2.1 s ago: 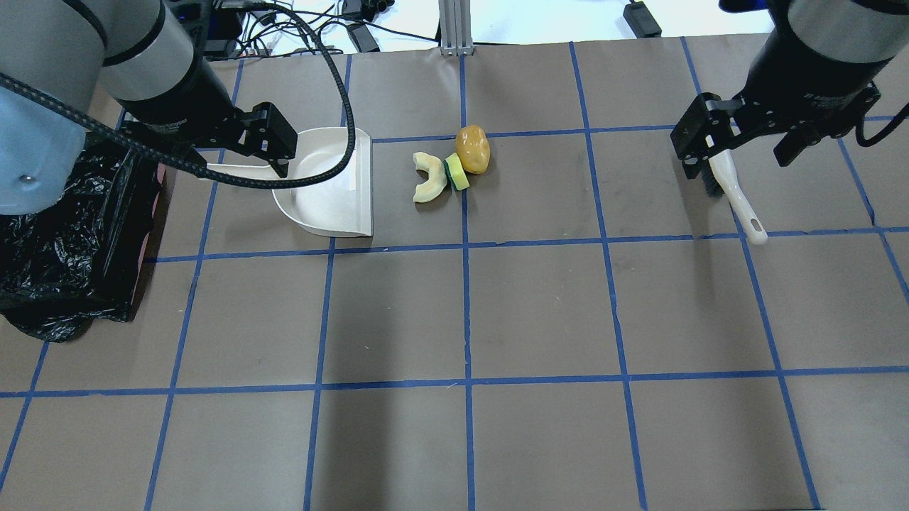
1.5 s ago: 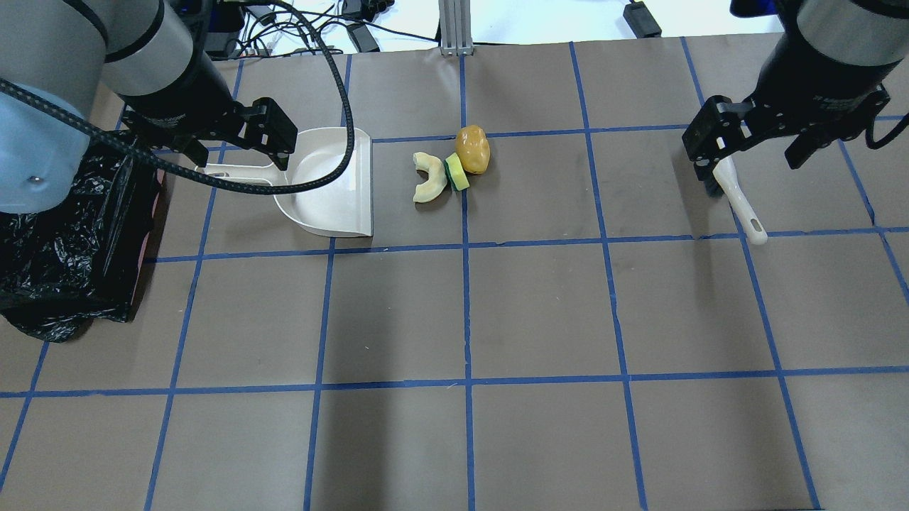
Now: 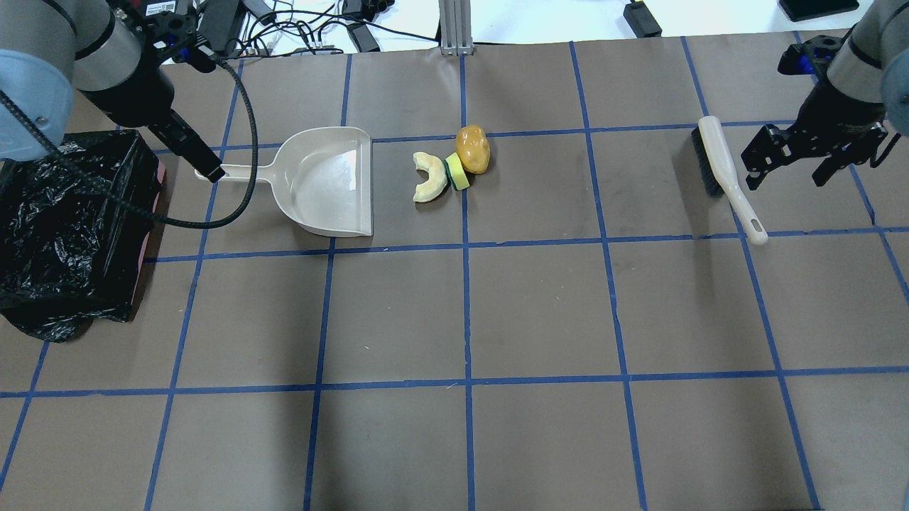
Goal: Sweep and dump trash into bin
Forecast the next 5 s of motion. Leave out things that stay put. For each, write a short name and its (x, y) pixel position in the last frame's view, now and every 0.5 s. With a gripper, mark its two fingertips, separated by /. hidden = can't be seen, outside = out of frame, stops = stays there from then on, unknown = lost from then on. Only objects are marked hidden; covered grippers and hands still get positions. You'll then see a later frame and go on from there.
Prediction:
white hand brush with black bristles: (726, 175) (726, 175) (726, 175) (726, 175) (726, 175) (726, 175) (726, 175) (726, 175) (725, 177) (705, 172) (655, 161)
robot's left gripper: (181, 143)/(219, 178) (203, 143)/(214, 187) (215, 145)/(215, 187) (220, 150)/(218, 188) (226, 157)/(224, 193) (231, 163)/(230, 195) (235, 174)/(234, 189) (235, 173)/(233, 187) (241, 162)/(239, 176) stops
robot's right gripper: (751, 186)/(813, 183) (735, 204)/(790, 202) (722, 223)/(774, 220) (727, 224)/(771, 223) (727, 226)/(760, 226) (728, 219)/(761, 219) (730, 216)/(760, 215) (731, 217)/(755, 217) (732, 223)/(747, 223) (721, 212)/(736, 212) (660, 205)/(674, 204)

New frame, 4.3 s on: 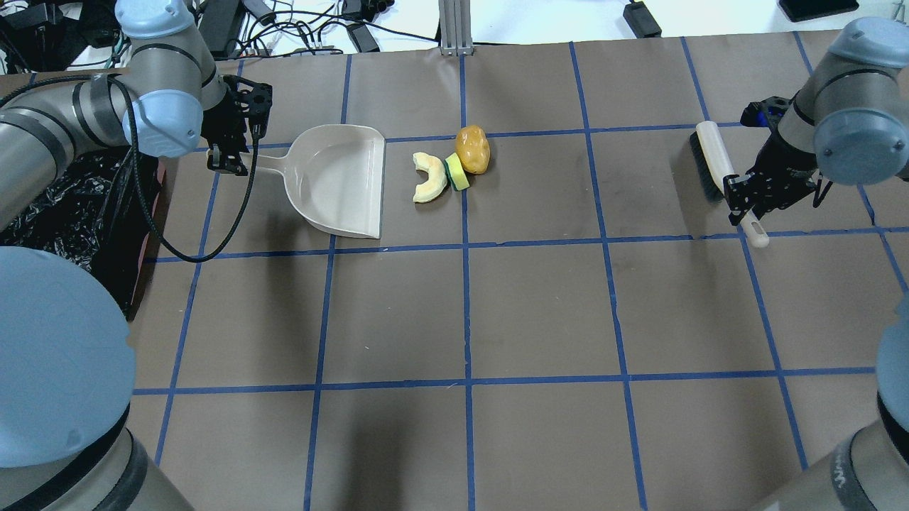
white hand brush with black bristles: (724, 179) (681, 165) (625, 158) (560, 160) (535, 169) (508, 176) (491, 180) (440, 181) (407, 187) (382, 193) (356, 199)
pale curved food piece: (430, 177) (430, 177) (430, 177) (430, 177) (430, 177) (430, 177) (428, 179) (403, 186) hidden hidden hidden
orange-brown potato: (473, 149) (473, 149) (473, 149) (473, 149) (473, 149) (473, 149) (469, 149) hidden hidden hidden (382, 132)
robot's right gripper: (732, 219)/(747, 219) (690, 208)/(704, 207) (620, 199)/(635, 199) (558, 202)/(573, 203) (526, 210)/(541, 212) (501, 218)/(516, 220) (470, 224)/(484, 227) (428, 221)/(442, 225) (391, 227)/(404, 231) (364, 228)/(378, 233) (331, 234)/(345, 239)

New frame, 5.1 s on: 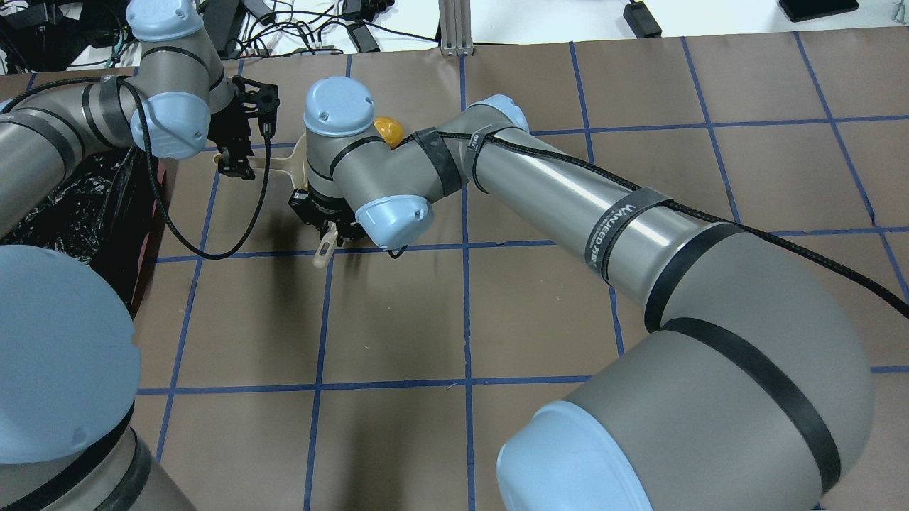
white hand brush with black bristles: (351, 200) (327, 202) (333, 183) (369, 165) (396, 155) (407, 152) (408, 149) (409, 146) (401, 152) (387, 163) (376, 168)
orange-brown potato: (382, 132) (382, 133) (382, 133) hidden (382, 133) (382, 133) (382, 133) (382, 133) (374, 135) (362, 138) hidden
robot's right gripper: (326, 236)/(340, 241) (297, 236)/(312, 242) (316, 220)/(330, 227) (355, 204)/(369, 210) (390, 197)/(405, 201) (415, 190)/(429, 193) (414, 181)/(427, 184) (410, 184)/(423, 186) (391, 194)/(405, 196) (370, 209)/(384, 212) (360, 209)/(374, 212)

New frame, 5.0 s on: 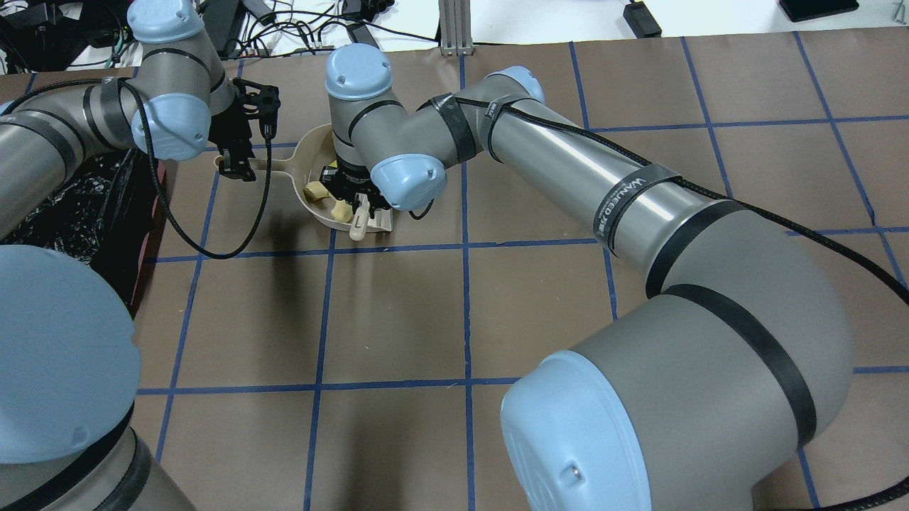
white dustpan: (332, 175) (332, 175) (333, 172) (327, 162) (263, 153) (198, 145) (114, 160) (41, 190) (18, 205) (5, 214) (5, 209)
white hand brush with black bristles: (374, 170) (404, 142) (473, 121) (568, 129) (635, 145) (702, 161) (735, 168) (732, 168) (727, 168) stops
pale curved food piece: (331, 199) (332, 197) (333, 195) (328, 185) (266, 178) (202, 171) (113, 190) (43, 217) hidden hidden hidden
yellow-green sponge: hidden (348, 170) (349, 168) (343, 155) (282, 146) (219, 138) (135, 154) (56, 184) (22, 198) (2, 207) (3, 204)
orange-brown potato: hidden (358, 139) (360, 137) (350, 123) (289, 111) (228, 100) (147, 113) (73, 144) (42, 161) (23, 173) (30, 172)
robot's left gripper: (252, 166)/(250, 180) (252, 166)/(251, 180) (252, 165)/(251, 180) (240, 163)/(241, 177) (210, 150)/(210, 165) (123, 145)/(122, 160) (3, 166)/outside outside outside outside outside
robot's right gripper: (358, 210)/(372, 214) (395, 186)/(409, 189) (461, 171)/(476, 174) (580, 180)/(596, 181) (685, 195)/(701, 194) (744, 215)/(760, 214) (742, 214)/(757, 214) (736, 209)/(751, 210) (730, 209)/(745, 209) stops

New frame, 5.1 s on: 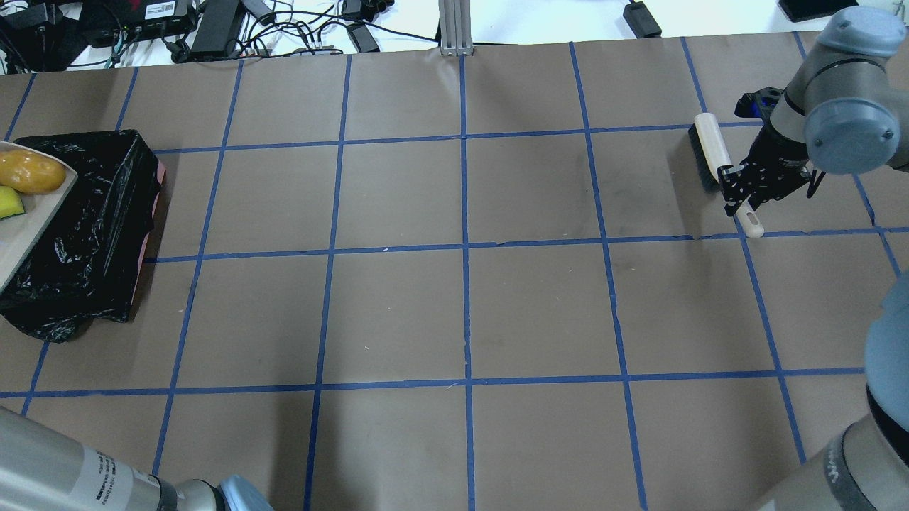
white dustpan: (6, 207) (8, 204) (6, 196) (9, 190) (9, 181) (36, 170) (120, 163) (203, 155) (273, 152) (307, 156) (322, 166)
yellow-green sponge: (3, 203) (7, 213) (27, 227) (69, 242) stops
orange-brown potato: (31, 172) (42, 189) (79, 225) (77, 265) (74, 268) (74, 268) (74, 268) (74, 268) (74, 268) hidden hidden
robot's left gripper: outside outside outside outside outside outside outside (103, 95)/(91, 111) (189, 130)/(185, 145) (232, 143)/(230, 158) (246, 152)/(244, 166)
robot's right gripper: (728, 213)/(746, 213) (719, 203)/(768, 203) (747, 148)/(805, 146) (762, 111)/(829, 106) (755, 100)/(830, 92) (703, 103)/(779, 91) (633, 119)/(707, 107) (632, 127)/(708, 114) (628, 135)/(703, 124) (628, 142)/(704, 133) (629, 149)/(706, 139)

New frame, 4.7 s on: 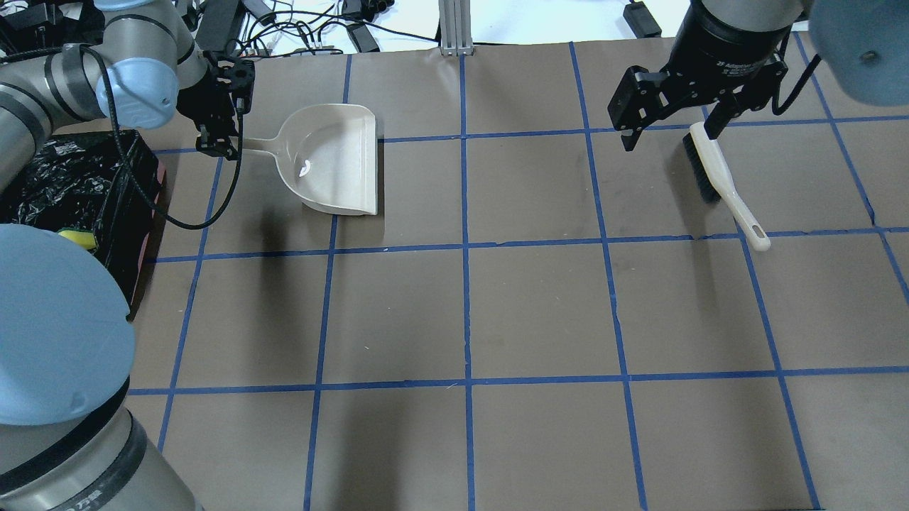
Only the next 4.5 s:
white dustpan: (318, 156) (324, 172) (327, 182) stops
robot's left gripper: (240, 147)/(238, 161) (247, 155)/(244, 169) (247, 158)/(243, 174) (241, 123)/(236, 150) (225, 102)/(224, 129) (234, 102)/(245, 127) (224, 109)/(274, 139) (203, 132)/(269, 142) (178, 151)/(250, 157) (170, 170)/(244, 174)

